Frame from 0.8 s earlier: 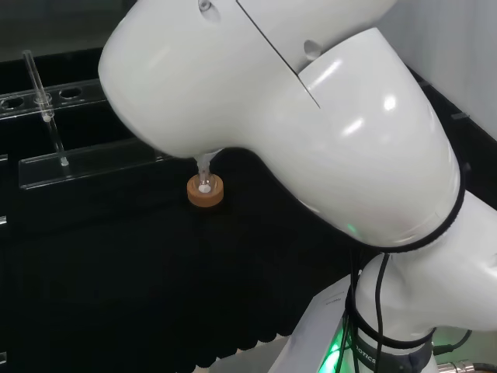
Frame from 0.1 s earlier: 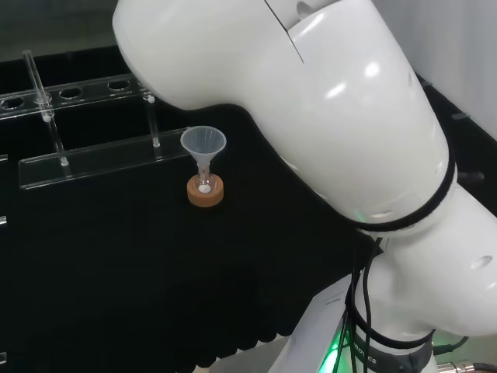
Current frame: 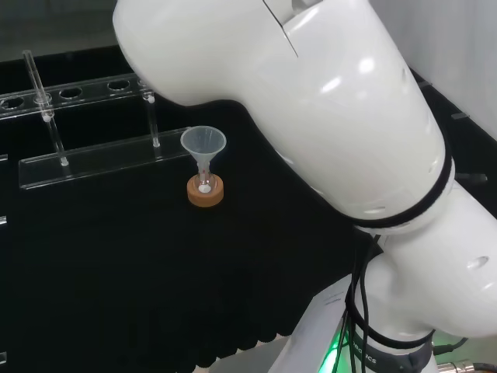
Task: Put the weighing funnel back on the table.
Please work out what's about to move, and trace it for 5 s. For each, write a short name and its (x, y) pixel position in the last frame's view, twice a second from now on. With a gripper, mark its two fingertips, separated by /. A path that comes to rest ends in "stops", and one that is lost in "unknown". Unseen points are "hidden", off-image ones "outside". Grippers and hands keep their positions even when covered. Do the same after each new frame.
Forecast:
robot gripper: (235, 58)/(275, 49) (236, 61)/(276, 51) (235, 67)/(275, 58) (232, 78)/(272, 68) (231, 86)/(272, 76) (230, 93)/(270, 84) (228, 99)/(269, 90) (228, 102)/(269, 93) (229, 104)/(270, 95) (235, 106)/(275, 96) (242, 107)/(283, 97)

